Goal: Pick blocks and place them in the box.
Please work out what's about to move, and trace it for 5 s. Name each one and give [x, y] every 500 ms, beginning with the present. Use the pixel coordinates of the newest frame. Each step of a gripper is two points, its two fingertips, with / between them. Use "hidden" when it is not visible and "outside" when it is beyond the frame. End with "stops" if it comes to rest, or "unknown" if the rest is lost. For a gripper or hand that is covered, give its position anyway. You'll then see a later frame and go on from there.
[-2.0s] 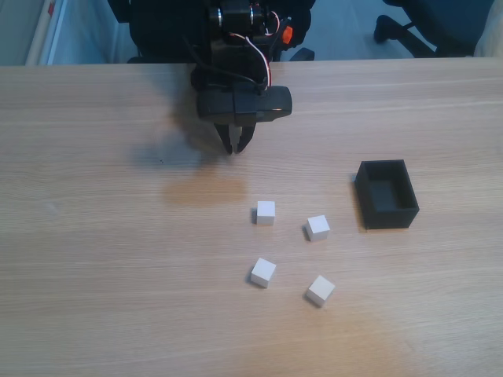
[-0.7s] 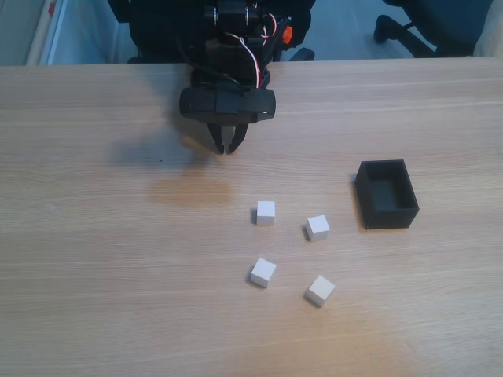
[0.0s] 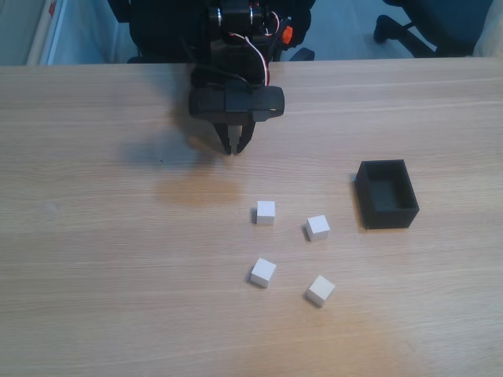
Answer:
white cube: [266, 213] [266, 213] [266, 213] [266, 213] [266, 213] [265, 214] [278, 205] [353, 174] [397, 173] [392, 198] [393, 199]
gripper: [232, 152]/[232, 152] [237, 156]/[246, 156] [252, 165]/[271, 165] [262, 191]/[286, 191] [260, 210]/[284, 211] [261, 220]/[275, 221] [266, 214]/[275, 214] [358, 179]/[368, 176] [393, 177]/[406, 173] [373, 180]/[390, 176] [307, 193]/[334, 192]

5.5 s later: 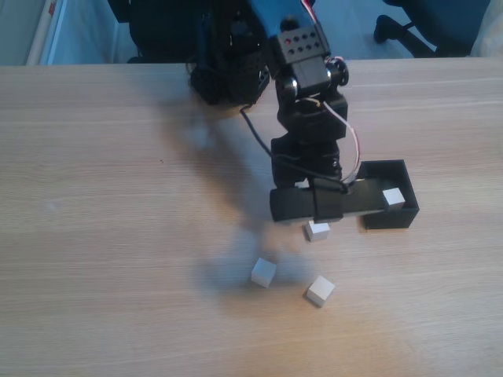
white cube: [317, 228] [317, 228] [317, 228] [317, 230] [340, 214] [362, 199] [384, 183] stops
gripper: [304, 219]/[335, 217] [299, 231]/[331, 228] [301, 237]/[330, 234] [314, 237]/[324, 236] [351, 204]/[360, 202] [420, 161]/[431, 155] [390, 179]/[410, 172] [347, 233]/[373, 228] [309, 228]/[334, 232] [320, 250]/[347, 256] [322, 284]/[351, 290]

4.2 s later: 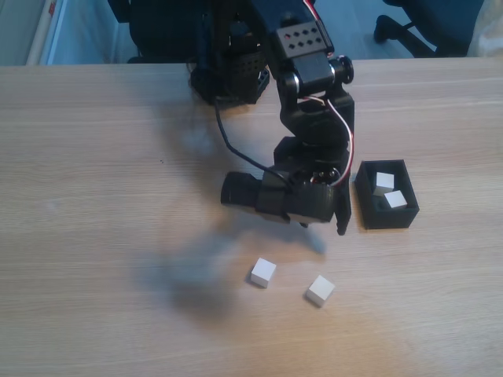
white cube: [321, 291] [321, 291] [321, 292] [321, 292] [340, 253] [359, 213] [379, 174] [390, 174] [386, 183] stops
gripper: [313, 232]/[339, 238] [322, 263]/[351, 270] [322, 292]/[352, 299] [317, 300]/[346, 307] [316, 305]/[329, 308] [318, 266]/[328, 267] [380, 187]/[390, 184] [398, 172]/[413, 167] [356, 188]/[377, 184] [270, 195]/[294, 200] [256, 201]/[281, 210]

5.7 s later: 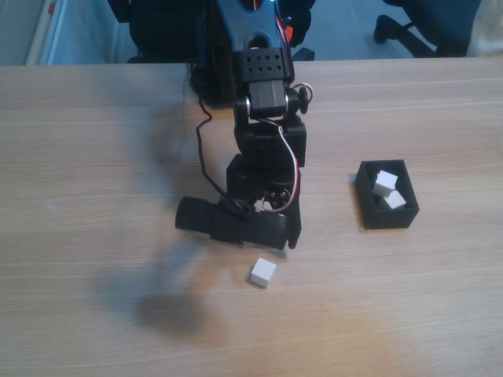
white cube: [263, 273] [264, 274] [264, 275] [273, 267] [319, 223] [364, 180] [400, 160] [405, 177] [383, 202] [382, 206] [382, 207]
gripper: [261, 245]/[289, 253] [258, 270]/[287, 276] [253, 278]/[277, 284] [261, 274]/[270, 276] [316, 193]/[326, 192] [371, 154]/[380, 150] [397, 168]/[407, 164] [406, 180]/[419, 175] [393, 183]/[410, 177] [331, 158]/[331, 158] [262, 171]/[262, 171]

